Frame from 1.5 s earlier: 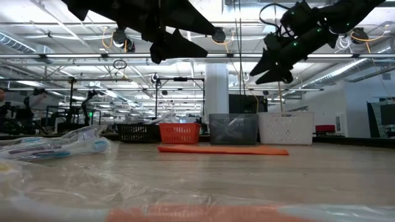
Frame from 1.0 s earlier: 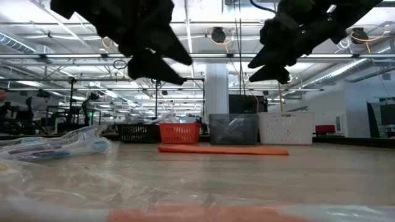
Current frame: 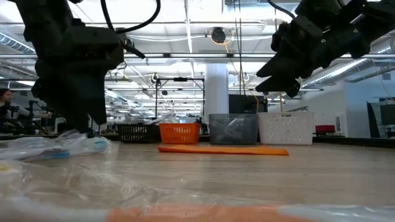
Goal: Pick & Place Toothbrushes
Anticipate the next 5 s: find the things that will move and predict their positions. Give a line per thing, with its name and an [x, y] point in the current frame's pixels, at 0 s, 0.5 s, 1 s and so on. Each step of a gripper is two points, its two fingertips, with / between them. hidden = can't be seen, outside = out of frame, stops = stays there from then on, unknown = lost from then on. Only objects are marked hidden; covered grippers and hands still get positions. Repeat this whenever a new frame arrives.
wrapped purple toothbrush: [41, 147] [40, 148] [39, 149] [44, 145] [66, 124] [145, 84] [199, 44] [205, 30] [204, 25] stops
robot's left gripper: [86, 132]/[102, 124] [94, 120]/[110, 108] [74, 138]/[92, 128] [83, 134]/[88, 132] [97, 120]/[97, 120] [173, 24]/[173, 24] [198, 2]/[198, 2] outside outside stops
robot's right gripper: [256, 76]/[256, 89] [255, 76]/[255, 88] [254, 75]/[254, 87] [254, 74]/[254, 87] [254, 74]/[254, 87] [253, 47]/[249, 64] [255, 32]/[250, 49] [239, 19]/[233, 37] [212, 10]/[208, 29] [211, 1]/[207, 21] outside/[208, 21]

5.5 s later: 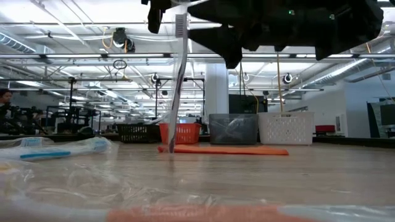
wrapped purple toothbrush: [180, 80] [180, 81] [180, 78] [180, 75] [196, 35] [207, 6] [204, 3] [204, 3] [200, 4] [185, 20] [163, 56]
robot's left gripper: outside outside outside outside outside outside [192, 22]/[196, 8] [199, 44]/[206, 33] [201, 41]/[201, 40] [174, 40]/[174, 40] [154, 76]/[154, 76]
robot's right gripper: [186, 14]/[185, 35] [188, 39]/[188, 56] [189, 43]/[189, 45] [189, 35]/[189, 35] [205, 12]/[205, 12] outside outside outside outside outside outside

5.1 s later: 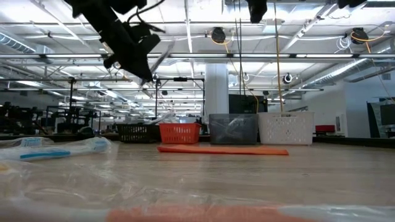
wrapped purple toothbrush: [158, 63] [149, 84] [145, 101] [146, 111] [146, 118] [149, 122] stops
robot's left gripper: [152, 80]/[153, 80] [142, 98]/[142, 98] [139, 113]/[140, 113] [135, 127]/[136, 127] [133, 129]/[135, 129] [129, 126]/[139, 128] [117, 116]/[127, 116] [78, 119]/[85, 120] [27, 116]/[35, 115] outside outside

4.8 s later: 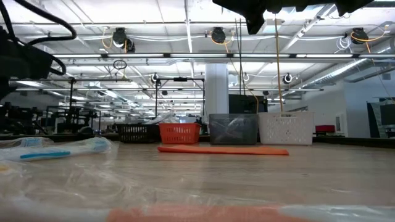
wrapped blue toothbrush: [6, 145] [6, 145] [11, 139] [68, 94] [128, 49] [165, 25] [191, 10] [202, 9] [208, 11] [208, 13] [210, 20]
robot's left gripper: outside outside outside [67, 94]/[67, 94] [144, 43]/[144, 43] [181, 15]/[182, 14] [204, 3]/[205, 2] [210, 5]/[210, 4] [212, 2]/[212, 1] [210, 10]/outside [204, 28]/[215, 6]
robot's right gripper: outside outside outside outside/[213, 3] outside/[213, 2] outside outside outside outside outside outside

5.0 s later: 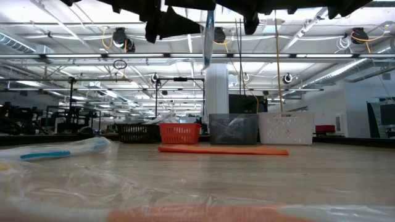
wrapped blue toothbrush: [210, 20] [218, 32] [224, 67] [231, 78] [238, 88] [243, 99] [246, 109] [245, 118] [240, 123] stops
robot's left gripper: [204, 28]/[215, 6] [198, 45]/[208, 26] [198, 46]/[208, 27] [198, 46]/[208, 28] [198, 46]/[208, 27] [198, 46]/[208, 27] [198, 46]/[208, 27] [198, 46]/[208, 27] [187, 66]/[198, 50] [135, 111]/[149, 99] [98, 127]/[113, 118]
robot's right gripper: outside [215, 14]/[215, 14] [223, 52]/[224, 52] [236, 71]/[236, 71] [240, 82]/[240, 82] [243, 87]/[243, 88] [242, 88]/[245, 89] [246, 93]/[254, 96] [236, 88]/[244, 94] [227, 77]/[232, 86] [225, 60]/[227, 71]

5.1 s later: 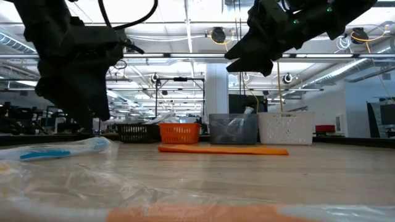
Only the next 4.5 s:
wrapped blue toothbrush: [47, 152] [47, 152] [43, 150] [68, 121] [135, 75] [175, 51] [185, 47] [187, 41] [187, 41] [193, 44]
robot's left gripper: [92, 128]/[107, 120] [73, 161]/[86, 161] [75, 162]/[75, 162] [111, 120]/[112, 120] [173, 59]/[173, 59] [199, 27]/[199, 26] [203, 26]/[203, 26] [205, 19]/[205, 18] [205, 19]/[205, 19] [205, 22]/[205, 22]
robot's right gripper: [225, 59]/[227, 70] [223, 53]/[225, 65] [223, 53]/[225, 65] [224, 53]/[226, 65] [223, 53]/[226, 65] [220, 43]/[222, 57] [217, 17]/[217, 34] [208, 3]/[208, 22] [200, 2]/[200, 15] [200, 11]/[200, 12]

